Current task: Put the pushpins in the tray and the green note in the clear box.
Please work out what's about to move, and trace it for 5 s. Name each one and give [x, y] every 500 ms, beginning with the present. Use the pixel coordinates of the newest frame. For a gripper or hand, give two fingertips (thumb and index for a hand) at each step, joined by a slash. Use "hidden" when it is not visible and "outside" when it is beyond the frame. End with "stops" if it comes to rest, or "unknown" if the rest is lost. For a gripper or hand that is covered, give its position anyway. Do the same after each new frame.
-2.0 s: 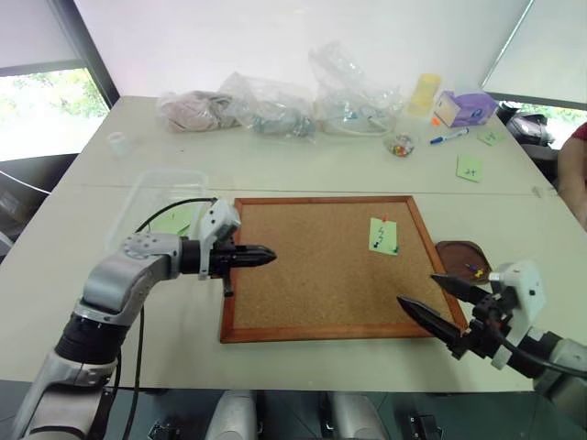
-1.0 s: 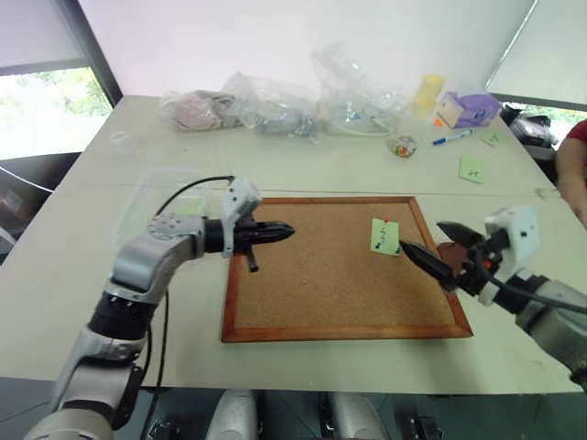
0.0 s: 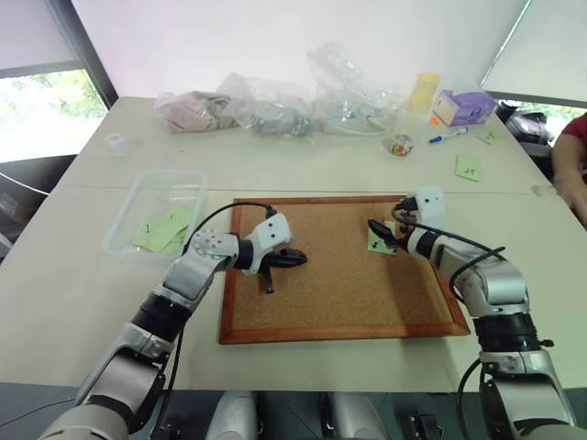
right gripper: [368, 220]/[405, 208] [376, 218]/[390, 214] [380, 217]/[385, 216] [380, 216]/[385, 215] [381, 214]/[384, 214] [384, 215]/[389, 214] [392, 202]/[396, 201] [431, 207]/[435, 206] [475, 251]/[479, 251] [457, 254]/[467, 253] [433, 243]/[464, 240]
human hand: [573, 209]/[585, 225] [571, 204]/[584, 220] [567, 200]/[581, 216] [563, 196]/[575, 212] [559, 192]/[570, 207] [563, 198]/[579, 217] [571, 205]/[584, 223] stops

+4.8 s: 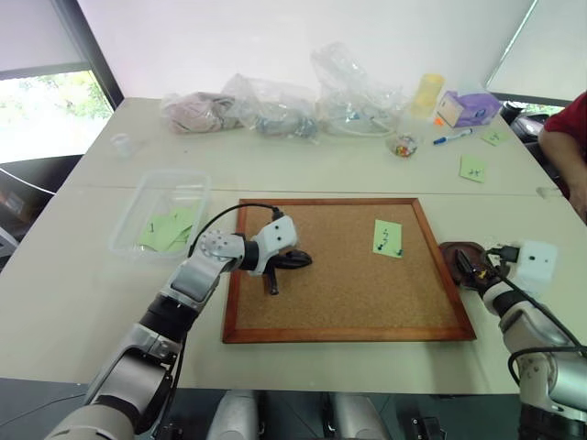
teal pushpin: [400, 252] [401, 253] [401, 252] [400, 252] hidden hidden hidden hidden hidden hidden [468, 258]
right gripper: [457, 250]/[482, 249] [397, 231]/[437, 225] [383, 247]/[422, 243] [393, 251]/[405, 249] [397, 251]/[402, 250] [414, 252]/[419, 251] [435, 253]/[440, 252] [457, 254]/[461, 253] [415, 241]/[446, 238] [375, 239]/[413, 232] [360, 247]/[392, 240]

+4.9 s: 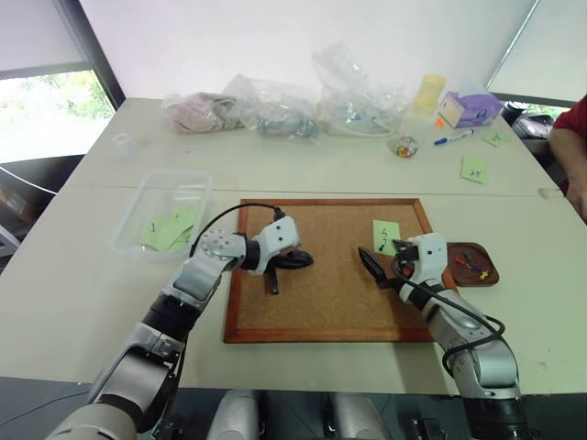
green note: [387, 238] [387, 238] [387, 238] [392, 232] [401, 219] [401, 216] [404, 208] [401, 202] [395, 202] [386, 202] [379, 208]
left gripper: [314, 262]/[312, 258] [313, 262]/[311, 259] [313, 263]/[311, 259] [312, 263]/[310, 260] [321, 256]/[317, 248] [352, 210]/[346, 206] [390, 185]/[380, 188] [409, 184]/[396, 191] [402, 191]/[394, 194] [389, 195]/[385, 196] [381, 199]/[378, 200]
right gripper: [359, 247]/[393, 240] [365, 246]/[389, 241] [372, 246]/[385, 243] [383, 238]/[388, 236] [393, 222]/[398, 220] [393, 220]/[398, 218] [393, 211]/[399, 209] [389, 208]/[395, 206] [385, 208]/[391, 206] [425, 212]/[431, 209] [479, 233]/[484, 231]

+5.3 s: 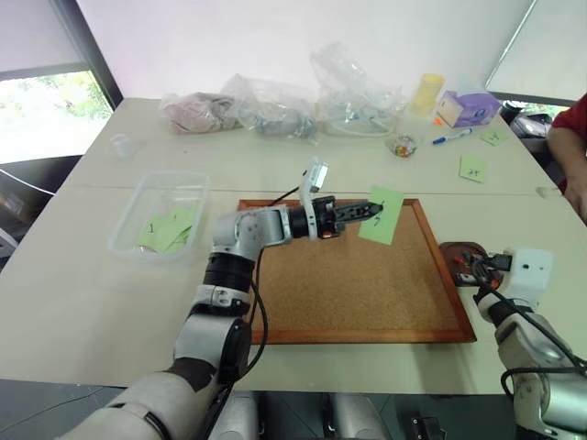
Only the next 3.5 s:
green note: [382, 215] [380, 214] [380, 211] [377, 208] [371, 204] [234, 132] [162, 210] [166, 215]
black pushpin: hidden hidden [468, 263] [466, 262] hidden hidden [478, 272] [474, 269]
left gripper: [383, 207]/[381, 208] [382, 206]/[379, 207] [382, 203]/[379, 204] [379, 199]/[376, 201] [373, 196]/[371, 198] [232, 126]/[228, 129] [169, 196]/[166, 196] [170, 165]/[138, 157]
right gripper: [465, 257]/[470, 255] [472, 241]/[477, 239] [481, 222]/[485, 219] [480, 227]/[497, 226] [464, 238]/[510, 247] [343, 266]/[374, 234] [316, 270]/[342, 238] [338, 272]/[367, 244]

